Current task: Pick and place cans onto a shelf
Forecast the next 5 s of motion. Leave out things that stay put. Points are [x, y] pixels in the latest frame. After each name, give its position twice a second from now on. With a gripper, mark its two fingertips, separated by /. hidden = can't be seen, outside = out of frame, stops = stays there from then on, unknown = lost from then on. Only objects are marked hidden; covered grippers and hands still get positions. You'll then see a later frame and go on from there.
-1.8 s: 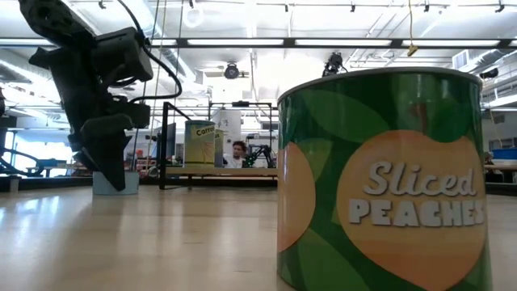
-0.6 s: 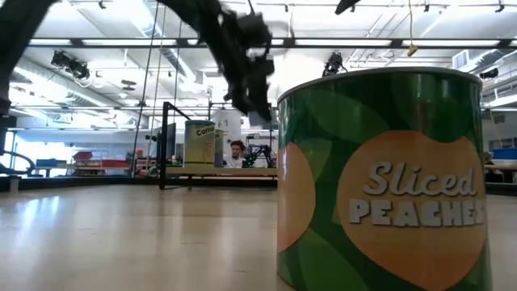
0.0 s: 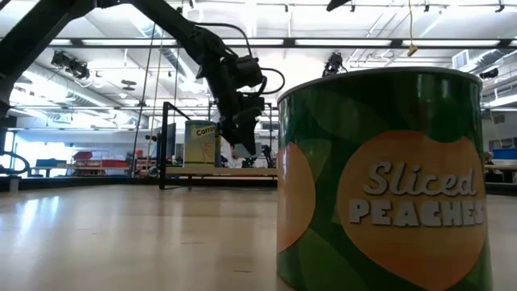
small light blue can: [247, 150] [248, 152] [249, 150] [253, 157] [254, 159] [256, 161] stops
robot's left gripper: [244, 153]/[254, 152] [247, 154]/[253, 156] [247, 151]/[247, 156] [250, 159]/[249, 164] [252, 158]/[253, 163] [254, 157]/[255, 162] [259, 129]/[263, 135] [229, 74]/[238, 72] [186, 38]/[194, 33] [174, 28]/[182, 24] [166, 32]/[176, 29]
robot's right gripper: outside/[327, 10] outside/[314, 16] [297, 14]/[309, 28] [297, 14]/[309, 29] [300, 16]/[311, 31] [300, 16]/[311, 31] [301, 15]/[310, 30] [301, 21]/[306, 35] [263, 66]/[266, 71] [253, 116]/[253, 116] [251, 151]/[251, 151]

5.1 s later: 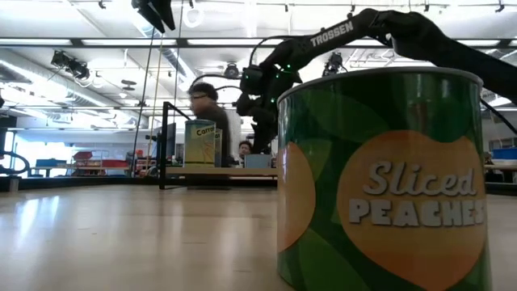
small light blue can: [258, 162] [258, 162] [271, 162] [281, 162] [284, 162] hidden hidden hidden hidden hidden hidden
robot's left gripper: [165, 33]/[175, 30] [164, 32]/[174, 29] [163, 32]/[173, 29] [163, 32]/[173, 29] [163, 32]/[173, 29] [164, 27]/[175, 24] [165, 14]/[177, 4] [164, 8]/outside outside [152, 39]/outside [141, 51]/outside
robot's right gripper: [252, 154]/[252, 154] [256, 154]/[256, 154] [262, 161]/[262, 161] [281, 166]/[281, 166] [281, 162]/[281, 162] [283, 159]/[283, 159] [268, 90]/[268, 90] [275, 20]/[273, 25] outside outside outside/[278, 106]

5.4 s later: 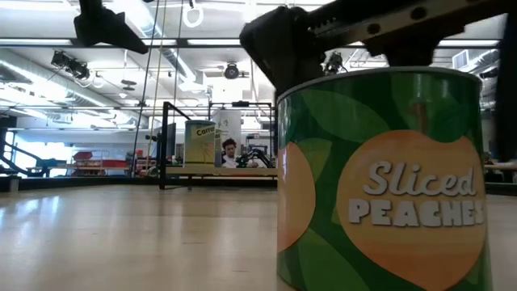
green sliced peaches can: [384, 183] [269, 113] [242, 126] [244, 148] [247, 154] stops
robot's left gripper: [145, 52]/[150, 2] [144, 36]/outside [178, 27]/outside [174, 37]/[189, 29] [172, 33]/[189, 27] [182, 24]/[195, 8] outside [178, 12]/outside [174, 26]/[192, 14] [169, 22]/[188, 13] [165, 35]/[186, 30]
robot's right gripper: [494, 147]/[288, 158] [277, 85]/[229, 91] [238, 121]/[240, 122] [236, 145]/[240, 145] [240, 150]/[245, 150] [232, 118]/[238, 120] [298, 67]/[308, 72] [352, 92]/[376, 95] [376, 129]/[403, 133] [386, 153]/[411, 156] [395, 159]/[417, 161]

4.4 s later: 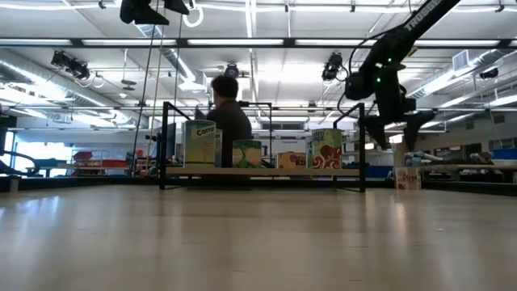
red and white diced tomatoes can: [408, 178] [409, 176] [409, 174] [410, 173] [411, 175] [412, 176] [413, 177] [414, 177] [408, 176] [444, 160] [479, 144]
robot's left gripper: [170, 21]/[190, 11] [166, 32]/[186, 26] [163, 39]/[184, 38] [158, 39]/[180, 38] [158, 39]/[180, 38] [158, 40]/[180, 39] [160, 40]/[181, 39] [160, 37]/[181, 36] [165, 36]/[185, 34] [165, 40]/[185, 39] [167, 37]/[186, 35]
robot's right gripper: [384, 149]/[410, 151] [394, 160]/[416, 161] [392, 170]/[413, 173] [394, 170]/[416, 171] [399, 171]/[425, 169] [400, 163]/[427, 161] [395, 170]/[414, 177] [403, 173]/[423, 180] [396, 177]/[416, 181] [405, 151]/[434, 150] [441, 105]/[476, 112]

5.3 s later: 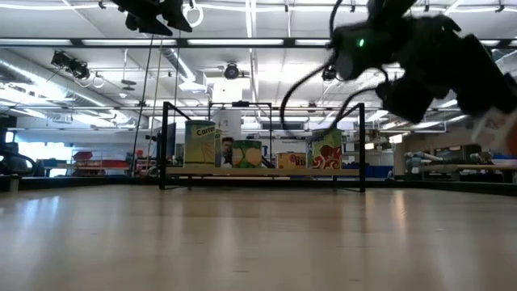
red and white diced tomatoes can: [501, 134] [511, 181] [494, 181] [506, 181] [488, 175] [296, 90] [264, 99] [255, 131] [254, 150] hidden hidden
robot's left gripper: [173, 34]/[192, 30] [166, 6]/outside [146, 26]/[151, 4] [154, 11]/outside [161, 9]/outside [159, 13]/outside [166, 35]/[179, 23] [170, 37]/[188, 29] [178, 44]/[197, 34] stops
robot's right gripper: [512, 104]/outside [506, 178]/outside [445, 141]/[444, 155] [504, 164]/[493, 165] outside/[515, 173] [297, 83]/[314, 95] [259, 88]/[275, 97] [246, 129]/[262, 133] [246, 146]/[262, 149] [242, 145]/[260, 148] [236, 141]/[254, 145]

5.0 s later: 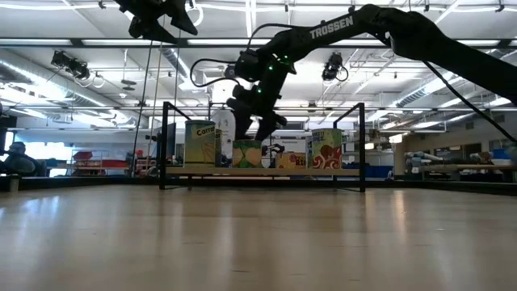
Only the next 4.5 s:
robot's left gripper: [179, 42]/[198, 33] [178, 41]/[197, 33] [178, 41]/[197, 33] [173, 26]/[190, 13] outside outside outside outside [174, 24]/[172, 22] [158, 54]/[156, 52]
robot's right gripper: [236, 141]/[254, 145] [237, 146]/[255, 150] [237, 147]/[258, 151] [244, 116]/[265, 123] [262, 20]/[276, 33] outside outside outside outside outside

